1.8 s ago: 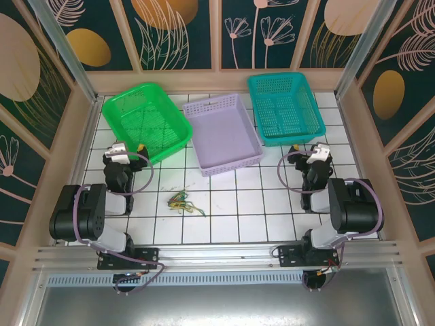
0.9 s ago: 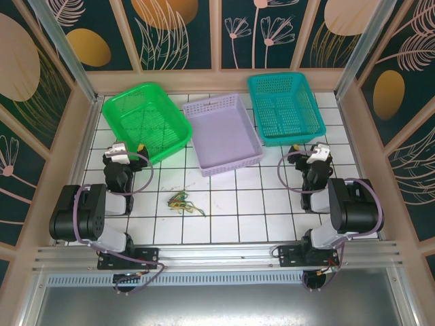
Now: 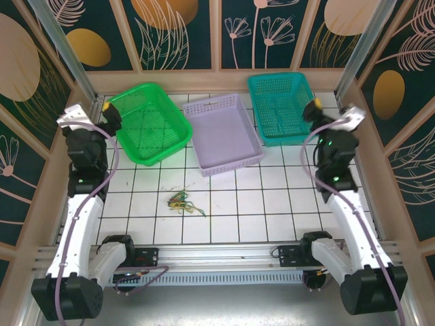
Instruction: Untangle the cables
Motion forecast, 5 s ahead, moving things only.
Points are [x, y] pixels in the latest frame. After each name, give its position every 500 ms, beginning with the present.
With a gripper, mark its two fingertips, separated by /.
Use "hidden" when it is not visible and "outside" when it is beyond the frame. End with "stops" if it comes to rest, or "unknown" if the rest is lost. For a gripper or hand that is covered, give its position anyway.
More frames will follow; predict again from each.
tangled multicolored cable bundle: [184, 203] [184, 203] [184, 203] [184, 203] [193, 191] [205, 176] [216, 162] [225, 156] [231, 151] [233, 152] [244, 157]
robot's left gripper: [78, 117]/[106, 105] [129, 150]/[144, 141] [163, 195]/[184, 195] [167, 197]/[186, 199] [179, 196]/[183, 196] [187, 171]/[189, 171] [212, 153]/[213, 153] [218, 147]/[220, 146] [225, 141]/[227, 141] [228, 141]/[229, 140] [237, 142]/[238, 142]
robot's right gripper: [318, 101]/[343, 112] [245, 147]/[259, 149] [223, 186]/[240, 183] [224, 186]/[241, 185] [224, 188]/[241, 186] [235, 167]/[248, 177] [223, 157]/[229, 178] [250, 137]/[253, 162] [240, 141]/[243, 159] [238, 144]/[238, 149] [251, 144]/[251, 148]

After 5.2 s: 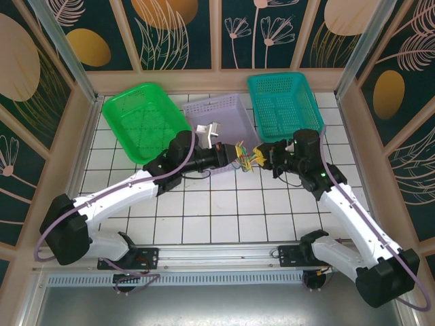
tangled multicolored cable bundle: [248, 158] [259, 151] [249, 153] [247, 158] [246, 159] [247, 159] [250, 158] [254, 156] [255, 156] stops
robot's left gripper: [238, 150]/[240, 150] [231, 146]/[242, 132] [240, 162]/[249, 138] [244, 166]/[248, 149] [244, 166]/[247, 143] [246, 160]/[249, 148] [245, 155]/[246, 152] [245, 160]/[252, 140] [248, 160]/[260, 144] [250, 155]/[258, 148] [253, 150]/[254, 149]
robot's right gripper: [256, 150]/[257, 154] [271, 139]/[274, 141] [257, 141]/[260, 142] [253, 148]/[256, 148] [252, 149]/[255, 149] [253, 148]/[256, 149] [257, 146]/[260, 147] [263, 140]/[265, 142] [263, 144]/[265, 146] [258, 145]/[259, 148] [260, 145]/[261, 148]

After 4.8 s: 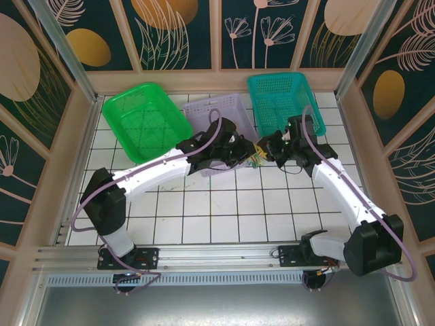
tangled multicolored cable bundle: [257, 156] [256, 161] [256, 167] [248, 139] [245, 151] [244, 157] [243, 155] [238, 145] [234, 127] [225, 116] [226, 115]
robot's left gripper: [253, 153]/[255, 151] [250, 155]/[251, 154] [252, 165]/[254, 165] [244, 134]/[245, 134] [243, 150]/[244, 150] [244, 154]/[245, 154] [246, 149]/[248, 149] [247, 128]/[248, 127] [237, 118]/[237, 117] [215, 92]/[215, 91] [224, 104]/[225, 102]
robot's right gripper: [257, 146]/[258, 149] [257, 155]/[258, 158] [258, 165]/[258, 168] [282, 132]/[297, 136] [250, 165]/[266, 140] [250, 164]/[261, 140] [248, 159]/[249, 157] [238, 158]/[239, 157] [227, 158]/[228, 157] [242, 156]/[266, 137] [221, 142]/[241, 120]

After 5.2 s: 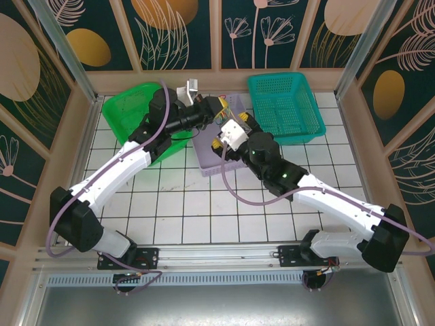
tangled multicolored cable bundle: [228, 116] [227, 117] [228, 134] [224, 136] [228, 136] [227, 140] [227, 144] [226, 147] [224, 149] [224, 150] [219, 151]
robot's left gripper: [225, 105]/[226, 103] [225, 103]/[225, 101] [227, 110]/[228, 108] [227, 116]/[227, 115] [203, 108]/[211, 99] [216, 132]/[226, 120] [209, 135]/[222, 124] [216, 140]/[227, 128] [217, 140]/[225, 128] [228, 142]/[231, 137] [222, 136]/[223, 136]
robot's right gripper: [217, 137]/[238, 117] [225, 127]/[225, 127] [224, 142]/[224, 141] [222, 149]/[222, 149] [226, 147]/[226, 147] [222, 152]/[223, 152] [223, 152]/[223, 151] [221, 152]/[221, 152] [221, 158]/[221, 158] [219, 161]/[219, 161] [220, 160]/[220, 161]

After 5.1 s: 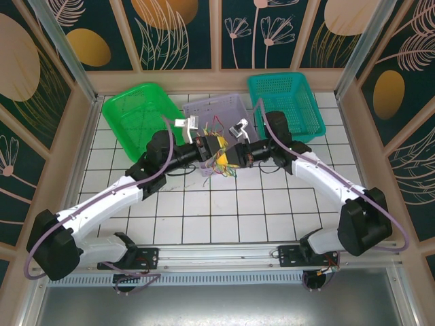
tangled multicolored cable bundle: [218, 151] [216, 148] [214, 145] [220, 141] [230, 139] [228, 142] [227, 146] [226, 149] [228, 156] [232, 167] [235, 175]
robot's left gripper: [221, 138]/[222, 138] [218, 136]/[219, 135] [218, 132]/[219, 132] [216, 132]/[218, 131] [208, 142]/[216, 139] [222, 144]/[229, 141] [224, 146]/[225, 145] [218, 148]/[218, 148] [217, 151]/[218, 151] [221, 162]/[222, 162] [229, 185]/[230, 185]
robot's right gripper: [220, 162]/[220, 162] [223, 157]/[225, 158] [216, 157]/[224, 158] [215, 155]/[215, 155] [231, 149]/[231, 149] [225, 156]/[226, 156] [227, 157]/[227, 157] [233, 157]/[233, 157] [233, 160]/[234, 160] [243, 169]/[244, 169] [247, 190]/[247, 190]

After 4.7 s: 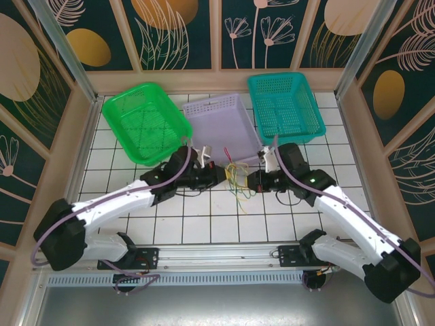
tangled multicolored cable bundle: [237, 179] [234, 172] [231, 169] [229, 176] [227, 181] [224, 180] [218, 176] [220, 169] [222, 181] [222, 195] [222, 194]
lavender plastic basket: [222, 134] [220, 124] [218, 116] stops
robot's left gripper: [227, 176]/[228, 175] [226, 180]/[227, 180] [214, 173]/[221, 169] [203, 168]/[213, 158] [213, 164]/[219, 161] [216, 166]/[217, 165] [196, 159]/[196, 159] [179, 146]/[180, 146] [196, 174]/[197, 174] [196, 183]/[196, 182] [196, 184]/[197, 183]
robot's right gripper: [246, 182]/[246, 182] [244, 186]/[245, 186] [239, 176]/[240, 176] [241, 184]/[241, 184] [237, 188]/[237, 187] [234, 186]/[234, 186] [235, 186]/[235, 186] [236, 174]/[236, 174] [237, 181]/[244, 176] [252, 181]/[260, 185] [243, 197]/[250, 201]

